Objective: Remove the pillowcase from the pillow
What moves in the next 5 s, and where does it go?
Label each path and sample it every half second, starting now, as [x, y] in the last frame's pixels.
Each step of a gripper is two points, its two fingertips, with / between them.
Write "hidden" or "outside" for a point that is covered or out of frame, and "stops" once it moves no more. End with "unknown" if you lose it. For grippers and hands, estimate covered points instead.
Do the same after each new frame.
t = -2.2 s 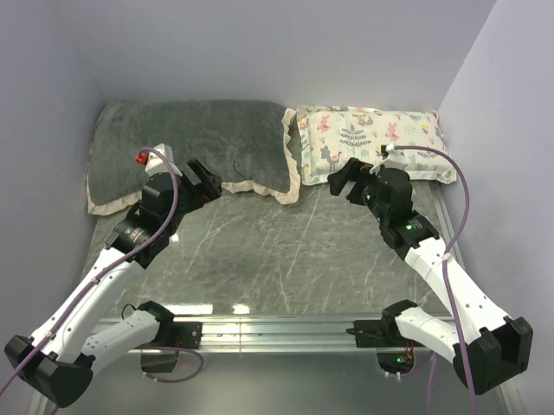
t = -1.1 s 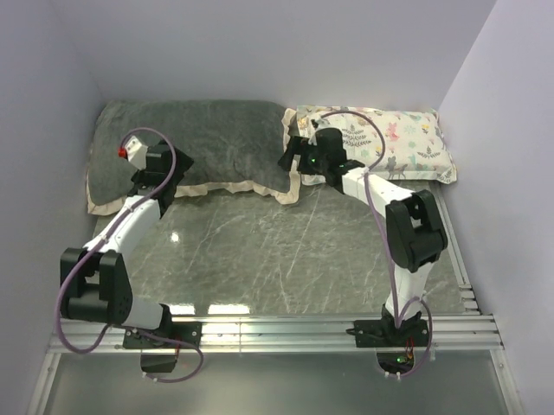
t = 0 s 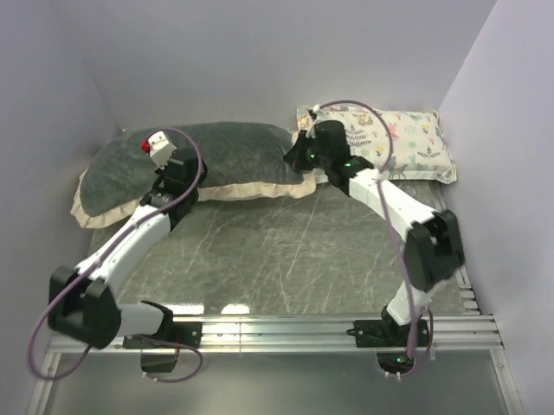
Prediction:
grey and white ruffled pillowcase: [192, 168] [205, 167] [217, 157] [219, 157] [229, 164] [249, 187] [262, 208] stops
robot's left gripper: [187, 167]/[187, 167] [203, 118]/[203, 118] [219, 126]/[219, 126] [222, 126]/[222, 126] [220, 129]/[220, 129] [247, 153]/[247, 153] [240, 155]/[265, 148] [189, 199]/[212, 180] [176, 226]/[191, 206] [160, 236]/[176, 209] [169, 234]/[180, 215]
robot's right gripper: [284, 158]/[284, 158] [299, 125]/[299, 125] [302, 130]/[324, 136] [267, 167]/[294, 166] [277, 179]/[277, 179] [330, 156]/[330, 156] [329, 185]/[341, 187] [270, 175]/[295, 168] [221, 219]/[243, 201] [213, 216]/[234, 196] [209, 220]/[226, 204]

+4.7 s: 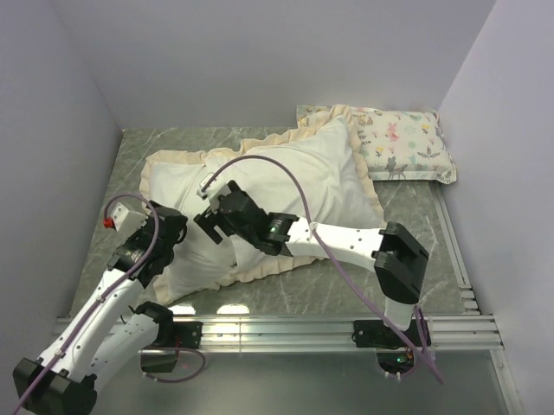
grey and white ruffled pillowcase: [261, 208] [266, 204] [272, 197] [270, 194] [269, 196] [271, 200] [275, 204] [279, 208] stops
white pillow: hidden hidden hidden [272, 190] [273, 193] [275, 196] [279, 201] [282, 205] stops
robot's left gripper: [160, 241]/[176, 215] [175, 228]/[189, 211] [196, 218]/[212, 204] [194, 222]/[194, 222] [198, 248]/[198, 248] [220, 265]/[220, 265] [233, 283]/[233, 283] [242, 293]/[242, 293] [244, 301]/[244, 301] [239, 303]/[245, 302] [244, 283]/[245, 282]
robot's right gripper: [208, 224]/[228, 202] [220, 209]/[220, 209] [230, 180]/[230, 180] [237, 175]/[237, 175] [248, 176]/[248, 176] [251, 181]/[251, 181] [256, 188]/[256, 188] [261, 192]/[261, 192] [263, 195]/[263, 195] [264, 196]/[264, 196] [274, 186]/[286, 185]

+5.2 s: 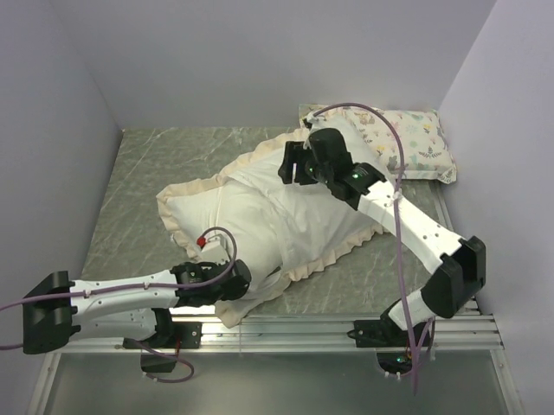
grey and white ruffled pillowcase: [280, 212] [283, 213] [285, 213] [288, 213] [289, 213] [294, 212] [300, 210] [306, 201] [307, 195] [298, 191] [288, 186]
white pillow: [283, 208] [287, 208] [292, 207] [299, 205] [302, 203] [304, 198] [304, 196] [303, 191] [295, 188] [284, 184] [273, 178]
robot's left gripper: [241, 284]/[243, 283] [224, 267]/[236, 261] [193, 244]/[213, 227] [201, 219]/[223, 205] [206, 217]/[215, 212] [209, 214]/[209, 214] [191, 214]/[191, 214] [209, 183]/[215, 179] [183, 132]/[205, 113] [169, 153]/[194, 133] [175, 200]/[198, 181]
robot's right gripper: [278, 173]/[298, 171] [250, 217]/[270, 204] [223, 252]/[240, 232] [225, 254]/[245, 236] [237, 236]/[237, 236] [249, 218]/[249, 218] [282, 195]/[282, 195] [283, 189]/[283, 189] [264, 178]/[264, 178] [235, 180]/[235, 180] [208, 160]/[208, 160]

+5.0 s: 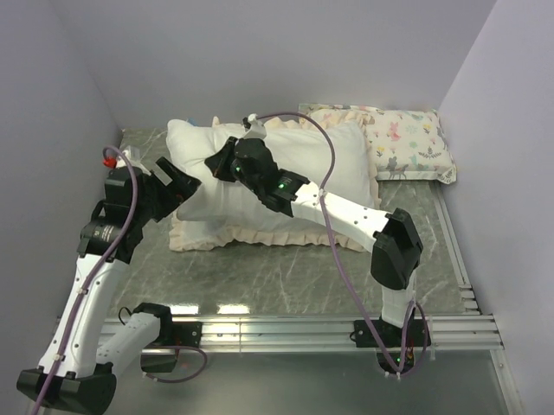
grey and white ruffled pillowcase: [287, 186] [287, 186] [287, 188] [287, 189] [289, 189] [295, 185] [302, 192] [298, 197] [294, 199] [299, 204] [303, 211]
white pillow: [272, 177] [272, 177] [272, 178] [271, 181] [270, 180] [263, 175] [258, 184] [255, 195] [255, 201] [259, 202] [260, 204]
robot's left gripper: [176, 199]/[199, 181] [191, 195]/[212, 180] [208, 183]/[208, 183] [197, 192]/[198, 191] [195, 194]/[195, 194] [165, 172]/[166, 172] [165, 194]/[166, 194] [166, 217]/[166, 217] [172, 228]/[173, 228] [170, 227]/[170, 227] [166, 220]/[166, 220]
robot's right gripper: [207, 160]/[207, 160] [207, 160]/[207, 160] [208, 165]/[208, 165] [233, 148]/[257, 147] [282, 183]/[291, 182] [322, 159]/[322, 159] [333, 171]/[333, 171] [296, 143]/[320, 142] [248, 153]/[270, 146] [266, 152]/[266, 152] [335, 136]/[335, 136]

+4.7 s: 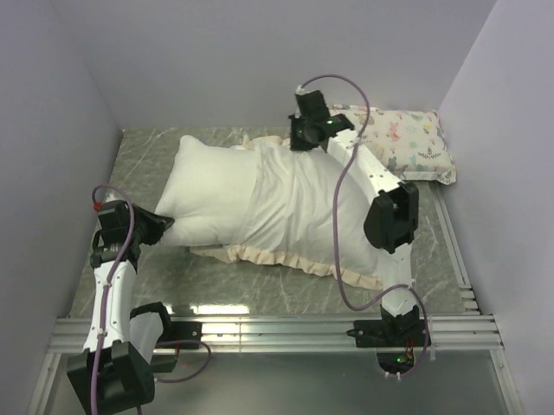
grey and white ruffled pillowcase: [306, 210] [300, 212] [295, 214] [293, 214] [293, 214] [293, 216] [289, 216] [289, 217] [289, 217] [304, 222] [295, 210]
white pillow: [263, 203] [257, 205] [252, 205] [250, 203] [250, 201] [244, 196] [237, 192] [237, 193] [237, 194] [244, 207] [244, 202]
robot's left gripper: [169, 221]/[169, 220] [163, 216]/[163, 216] [153, 209]/[154, 209] [155, 202]/[156, 201] [156, 199]/[156, 199] [150, 181]/[150, 180] [141, 173]/[142, 172] [142, 176]/[143, 175] [142, 179]/[142, 179] [137, 173]/[137, 173] [145, 185]/[153, 175]
robot's right gripper: [293, 147]/[293, 147] [333, 140]/[333, 140] [292, 166]/[316, 164] [260, 261]/[282, 251] [255, 243]/[257, 242] [317, 228]/[317, 228] [298, 203]/[310, 200] [245, 261]/[270, 247] [263, 241]/[263, 241] [290, 178]/[290, 178] [257, 165]/[257, 165]

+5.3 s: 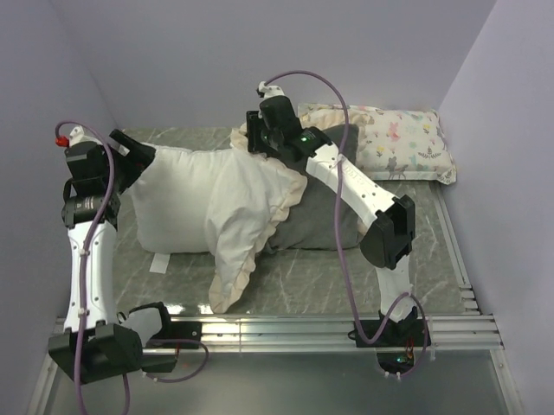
grey and white ruffled pillowcase: [286, 201] [281, 190] [275, 185] [272, 184] [271, 184] [264, 191] [254, 201] [258, 195] [271, 185] [288, 191] [287, 199]
white pillow: [242, 197] [243, 184] [242, 179] [240, 180] [233, 183] [222, 189] [218, 193] [219, 190] [222, 187] [225, 192] [223, 193]
robot's left gripper: [133, 170]/[153, 149] [167, 203]/[185, 183] [188, 198]/[191, 194] [188, 194]/[188, 194] [164, 191]/[164, 191] [158, 199]/[158, 199] [154, 202]/[154, 202] [153, 201]/[153, 201] [152, 181]/[152, 181] [151, 194]/[151, 194] [147, 190]/[159, 175]
robot's right gripper: [247, 143]/[260, 141] [253, 139]/[276, 136] [281, 178]/[304, 174] [286, 194]/[287, 194] [339, 168]/[339, 168] [330, 184]/[344, 186] [270, 238]/[295, 229] [284, 232]/[284, 232] [347, 194]/[347, 194] [342, 198]/[358, 202] [304, 157]/[327, 156]

